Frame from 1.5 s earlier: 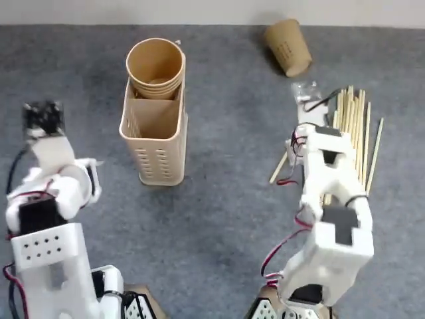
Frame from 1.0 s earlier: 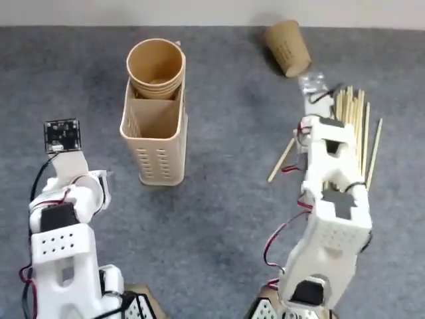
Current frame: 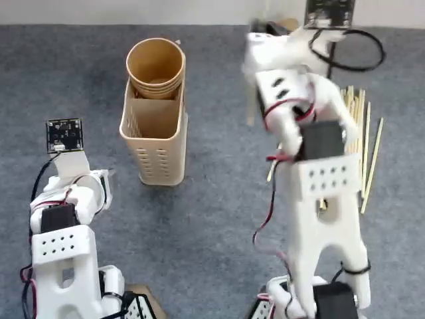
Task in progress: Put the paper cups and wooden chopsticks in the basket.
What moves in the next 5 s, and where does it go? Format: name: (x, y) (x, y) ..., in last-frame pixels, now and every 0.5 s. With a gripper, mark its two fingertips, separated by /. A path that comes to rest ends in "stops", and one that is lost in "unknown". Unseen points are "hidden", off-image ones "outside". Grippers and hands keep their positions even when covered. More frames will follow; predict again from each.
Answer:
beige plastic basket: (155, 128) (155, 128) (155, 128) (155, 128) (155, 128) (155, 128) (156, 128) (191, 130) (177, 130) (172, 127) (190, 124)
stack of brown paper cups: (155, 68) (155, 68) (155, 68) (155, 68) (155, 68) (155, 68) (157, 68) (209, 76) (186, 72) (174, 67) (194, 64)
wooden chopstick: (255, 66) (227, 84) (198, 102) (170, 120) (170, 120) (170, 120) (171, 120) (201, 131) (189, 123) (185, 116) (202, 115)
wooden chopstick: (258, 52) (230, 56) (203, 59) (175, 63) (172, 65) (169, 66) (157, 70) (199, 81) (274, 143) (297, 164) (301, 167)
left gripper: (114, 171)/(96, 177) (114, 171)/(96, 177) (114, 171)/(96, 177) (114, 171)/(96, 177) (132, 143)/(110, 149) (150, 115)/(124, 122) (157, 123)/(135, 125) (181, 127)/(164, 123) (164, 126)/(150, 123) (159, 123)/(147, 121) (176, 122)/(165, 119)
right gripper: (256, 23)/(266, 23) (227, 37)/(237, 38) (198, 52)/(209, 53) (169, 66)/(181, 68) (230, 108)/(243, 109) (292, 150)/(305, 151) (316, 167)/(329, 168) (311, 178)/(324, 179) (308, 183)/(322, 185) (308, 184)/(321, 185) (307, 187)/(321, 188)

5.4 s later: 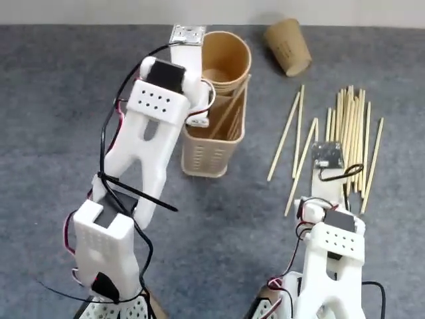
beige plastic basket: (214, 122) (225, 118) stops
stack of brown paper cups: (222, 63) (232, 60) (230, 61) (225, 61) stops
wooden chopstick: (224, 117) (237, 112) (241, 109) stops
wooden chopstick: (373, 165) (373, 165) (373, 165) (373, 165) (373, 165) (372, 164) (368, 155) (364, 132) (360, 99) (338, 47) (284, 19)
left gripper: (198, 122)/(187, 119) (221, 118)/(200, 115) (233, 108)/(200, 106) (209, 73)/(174, 71) (172, 104)/(138, 109) (145, 137)/(113, 146) (148, 151)/(120, 157) (149, 156)/(122, 161) stops
right gripper: (306, 190)/(319, 191) (306, 191)/(319, 192) (306, 191)/(319, 193) (304, 193)/(317, 195) (338, 161)/(353, 164) (366, 135)/(382, 139) (363, 144)/(375, 148) (360, 127)/(369, 130) (358, 93)/(365, 96) (339, 33)/(346, 35) (286, 3)/(294, 4)

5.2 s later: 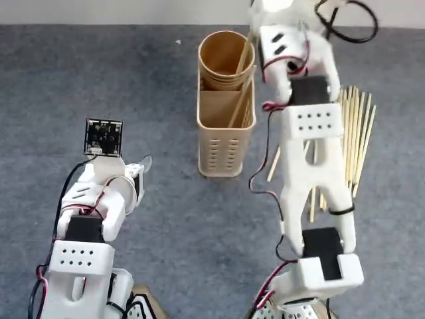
wooden chopstick: (258, 19) (250, 56) (245, 95) (242, 110) stops
wooden chopstick: (364, 151) (364, 151) (364, 151) (364, 151) (364, 151) (364, 151) (364, 151) (366, 152) (368, 152) (370, 153) (373, 152)
right gripper: (259, 4)/(268, 3) (252, 11)/(263, 12) (258, 37)/(276, 36) (282, 78)/(301, 77) (318, 128)/(335, 130) (339, 140)/(354, 142) (354, 141)/(367, 145) (355, 143)/(369, 147) (357, 145)/(371, 149) (359, 146)/(374, 150) (363, 145)/(378, 150)

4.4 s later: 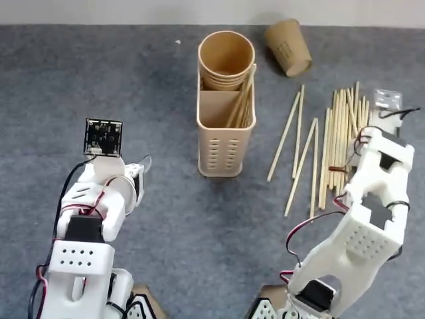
wooden chopstick: (369, 153) (372, 152) (375, 152) (377, 150) (375, 150) (378, 143) (390, 127) (402, 110) (303, 43) (254, 53) (246, 68)
wooden chopstick: (363, 146) (366, 147) (368, 148) (369, 148) (369, 148) (374, 142) (387, 126) (400, 110) (301, 43) (252, 53) (245, 73)
right gripper: (359, 146)/(373, 150) (362, 146)/(377, 150) (365, 145)/(381, 150) (367, 147)/(382, 151) (366, 145)/(377, 148) (371, 138)/(380, 140) (384, 123)/(392, 126) (397, 108)/(405, 112) (302, 3)/(315, 5) (252, 17)/(264, 19) (247, 54)/(262, 55)

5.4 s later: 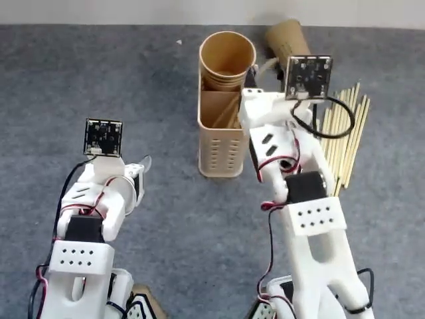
wooden chopstick: (357, 144) hidden (357, 144) (355, 144) (353, 142) (350, 139) (349, 138) (352, 134) (360, 119) (371, 75) (314, 74)
wooden chopstick: (348, 132) (348, 132) (348, 132) (348, 132) (348, 131) (347, 131) (347, 131) (350, 130) (359, 116) (375, 61) (321, 44)
wooden chopstick: (351, 145) hidden (351, 145) (351, 145) (350, 143) (348, 139) (348, 138) (350, 134) (359, 119) (373, 66) (320, 46)
right gripper: (251, 68)/(276, 60) (345, 69)/(367, 72) (362, 124)/(379, 129) (355, 132)/(371, 137) (350, 134)/(365, 139) (346, 130)/(357, 134) (345, 129)/(354, 132) (348, 128)/(357, 130) (356, 117)/(365, 120) (368, 67)/(378, 70) (325, 14)/(339, 17)

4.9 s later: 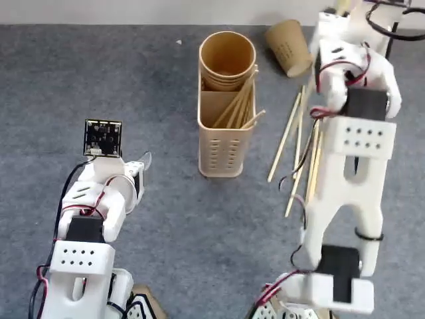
beige plastic basket: (226, 120) (226, 120) (226, 120) (226, 120) (225, 120) (225, 120) (246, 115) (277, 131) (284, 137) stops
stack of brown paper cups: (226, 61) (226, 61) (226, 61) (226, 61) (226, 61) (226, 61) (267, 66) (320, 113) (331, 128) stops
wooden chopstick: (236, 108) (236, 108) (236, 108) (236, 108) (236, 108) (236, 108) (265, 114) (303, 163) (311, 178) stops
wooden chopstick: (242, 110) (242, 110) (242, 110) (242, 110) (242, 110) (242, 110) (269, 117) (305, 167) (312, 182) stops
wooden chopstick: (230, 108) (230, 108) (230, 108) (230, 108) (230, 108) (230, 108) (260, 110) (300, 154) (309, 167) stops
wooden chopstick: (236, 132) (236, 132) (236, 132) (236, 132) (236, 132) (236, 132) (265, 133) (305, 172) (313, 185) stops
wooden chopstick: (319, 70) (297, 92) (275, 113) (258, 131) stops
wooden chopstick: (327, 43) (300, 48) (274, 53) (252, 58) (251, 68) (250, 78) (293, 91) (372, 193) hidden hidden hidden
wooden chopstick: (325, 45) (297, 48) (269, 51) (243, 59) (229, 86) (214, 113) (251, 113) (298, 157) (307, 173) stops
left gripper: (149, 152)/(122, 159) (149, 152)/(122, 159) (149, 152)/(122, 159) (149, 152)/(122, 159) (149, 152)/(122, 159) (149, 152)/(122, 159) (149, 152)/(122, 159) (149, 152)/(122, 159) (161, 149)/(131, 156) (191, 138)/(162, 138) (232, 126)/(212, 112)
right gripper: (331, 11)/(345, 13) (298, 29)/(313, 32) (265, 47)/(280, 50) (241, 63)/(256, 65) (248, 70)/(269, 68) (256, 77)/(282, 71) (301, 98)/(325, 96) (295, 106)/(316, 104) (355, 133)/(373, 139) (386, 178)/(402, 188) (355, 213)/(372, 222)

